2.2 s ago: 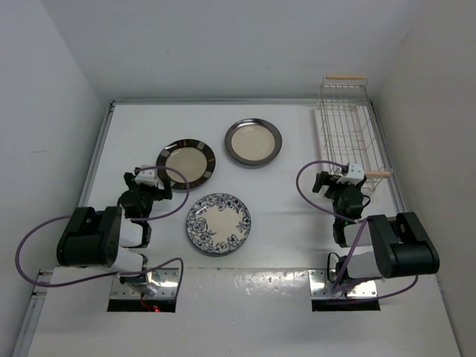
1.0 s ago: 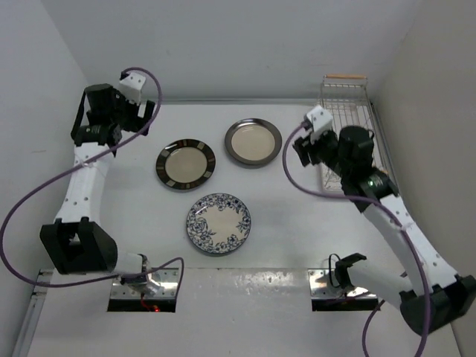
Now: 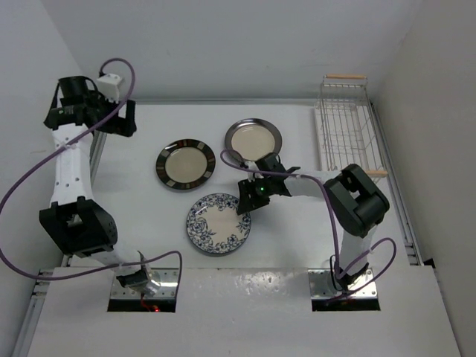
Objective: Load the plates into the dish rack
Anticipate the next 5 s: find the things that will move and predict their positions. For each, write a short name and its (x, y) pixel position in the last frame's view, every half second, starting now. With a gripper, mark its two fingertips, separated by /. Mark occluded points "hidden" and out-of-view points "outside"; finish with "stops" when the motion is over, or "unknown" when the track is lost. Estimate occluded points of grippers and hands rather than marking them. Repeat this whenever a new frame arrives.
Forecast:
blue floral plate: (219, 223) (256, 172) (300, 113) (354, 122) hidden hidden hidden hidden (373, 144) stops
plate with dark striped rim: (185, 164) (185, 164) (185, 164) (185, 164) (185, 164) (185, 164) (185, 164) (185, 164) (189, 169) (198, 180) (198, 182)
robot's left gripper: (109, 122)/(136, 128) (120, 144)/(142, 146) (119, 146)/(141, 148) (123, 148)/(144, 149) (124, 149)/(145, 150) (125, 149)/(145, 150) (125, 149)/(146, 151) (150, 165)/(168, 167) (168, 169)/(168, 169) (178, 156)/(178, 156) (187, 159)/(187, 159)
robot's right gripper: (239, 213)/(247, 210) (240, 210)/(241, 210) (308, 109)/(308, 109) (388, 108)/(389, 108) (387, 120)/(387, 120) (385, 129)/(386, 128) (375, 134)/(399, 127) (366, 98)/(401, 93) (304, 130)/(333, 118) (232, 166)/(247, 154) (221, 175)/(224, 173)

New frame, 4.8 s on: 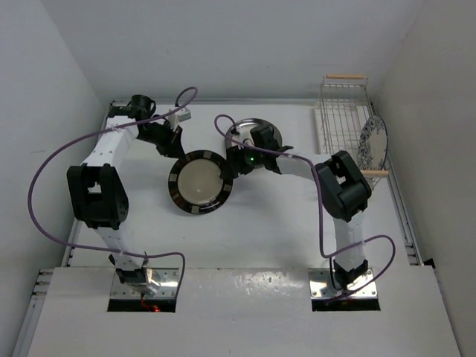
plate with dark striped rim: (200, 181) (195, 183) (244, 126) (365, 105) (371, 134) (369, 142) (370, 144) stops
robot's left gripper: (186, 157)/(186, 157) (184, 153)/(186, 154) (146, 115)/(167, 123) (129, 125)/(153, 130) (132, 131)/(155, 135) (133, 132)/(156, 136) (133, 133)/(156, 136) (133, 133)/(156, 136) (133, 133)/(156, 136) (134, 133)/(157, 137) (135, 143)/(157, 147)
robot's right gripper: (221, 176)/(230, 171) (219, 175)/(220, 175) (262, 123)/(262, 123) (389, 97)/(390, 97) (386, 122)/(387, 122) (372, 126)/(373, 126) (372, 129)/(373, 129) (374, 133)/(387, 132) (378, 115)/(398, 113) (307, 113)/(323, 110) (273, 141)/(287, 146)

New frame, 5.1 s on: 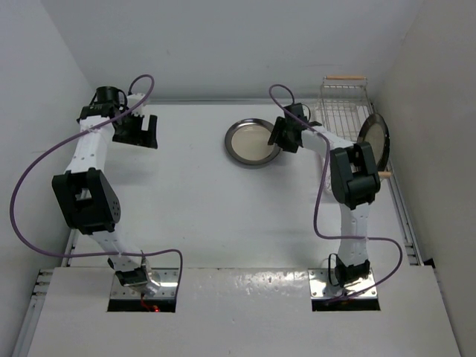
cream plate with gray rim: (253, 141) (247, 138) (252, 140) (283, 129) (335, 105) (362, 119) (361, 140) (362, 142) stops
robot's right gripper: (270, 144)/(283, 149) (270, 147)/(270, 147) (272, 133)/(273, 133) (301, 118)/(302, 118) (356, 85)/(358, 84) (377, 95)/(378, 94) (369, 117)/(370, 117) (369, 116)/(370, 115) (366, 119)/(367, 119) (367, 123)/(380, 119) (364, 102)/(397, 94)

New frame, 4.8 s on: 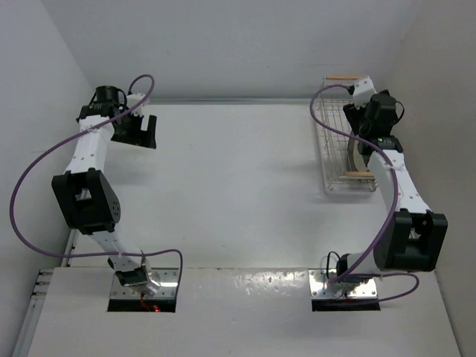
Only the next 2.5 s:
robot's left gripper: (133, 142)/(155, 146) (131, 143)/(154, 147) (119, 179)/(145, 186) (109, 204)/(137, 210) stops
robot's right gripper: (363, 118)/(387, 110) (345, 107)/(381, 98) (303, 189)/(323, 189) (296, 221)/(314, 226) stops

